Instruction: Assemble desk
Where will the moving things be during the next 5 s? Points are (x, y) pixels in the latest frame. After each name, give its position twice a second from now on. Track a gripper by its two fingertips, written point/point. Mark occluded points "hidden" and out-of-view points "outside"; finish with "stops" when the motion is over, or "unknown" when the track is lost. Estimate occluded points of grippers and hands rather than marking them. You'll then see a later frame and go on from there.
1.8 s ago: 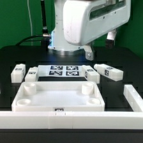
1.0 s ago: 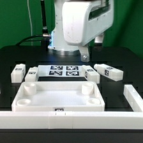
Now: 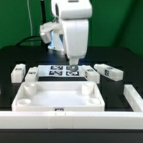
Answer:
white square desk top: (59, 97) (59, 97) (59, 97) (59, 97) (59, 98) (59, 98) (71, 98) (84, 99) (88, 99) stops
gripper: (71, 71)/(67, 62) (68, 77)/(65, 68) (70, 86)/(68, 76) (69, 94)/(67, 83) (68, 90)/(68, 86) (68, 89)/(68, 88) (79, 89)/(79, 88) (91, 91)/(91, 90) (94, 91)/(94, 89) (94, 91)/(93, 84) (100, 73)/(100, 64)

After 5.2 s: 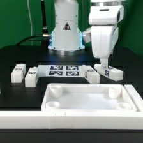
gripper: (104, 68)/(107, 61) (103, 69)/(110, 62) (110, 66)/(125, 61) (116, 66)/(130, 61) (115, 63)/(129, 59) (111, 64)/(125, 61) (109, 65)/(123, 62) (106, 67)/(120, 63) (107, 69)/(121, 65) (107, 75)/(120, 70) (107, 76)/(118, 72)

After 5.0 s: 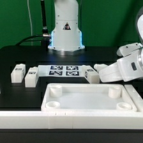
white tagged desk leg: (109, 72) (108, 64) (107, 56) (107, 52) (107, 49) (108, 48) (109, 49) (112, 53) (113, 54) (118, 56) (108, 62)
gripper: (107, 76)/(118, 72) (110, 75)/(116, 73) (111, 58)/(117, 55) (108, 58)/(115, 55) (107, 45)/(114, 42) (106, 48)/(114, 46) (106, 43)/(115, 41) (109, 45)/(118, 43) (106, 47)/(116, 45) (113, 48)/(124, 45) (101, 50)/(113, 49)

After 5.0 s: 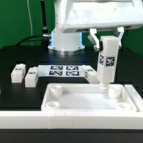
white tagged desk leg: (108, 62) (107, 64) (119, 69) (121, 69) (127, 73) (128, 76) (128, 77) (128, 78) (128, 80) (129, 83) (129, 83)
gripper: (101, 50)/(113, 49) (102, 52)/(113, 51) (113, 57)/(125, 56) (116, 58)/(127, 56) (122, 61)/(134, 60) (121, 65)/(133, 63) (121, 65)/(133, 63) (121, 66)/(133, 64) (122, 70)/(133, 68) (122, 71)/(134, 70) (122, 72)/(136, 70)

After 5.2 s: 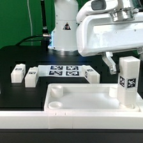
gripper: (118, 73)/(139, 69) (118, 64)/outside (120, 61)/outside (114, 62)/(140, 56) (115, 61)/(142, 55) (114, 61)/(142, 56) (116, 66)/outside (115, 67)/(142, 63) (122, 66)/(135, 64) (121, 66)/(135, 65) (123, 65)/(135, 66)

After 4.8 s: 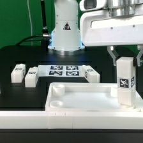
white tagged desk leg: (126, 83) (127, 83) (127, 83) (127, 83) (127, 83) (127, 83) (129, 84) stops
gripper: (121, 65)/(134, 66) (125, 65)/(135, 66) (119, 65)/outside (115, 68)/outside (115, 69)/outside (117, 71)/(140, 65) (123, 69)/(134, 67) (122, 69)/(134, 68) (121, 68)/(134, 68) (121, 68)/(134, 68) (114, 69)/outside

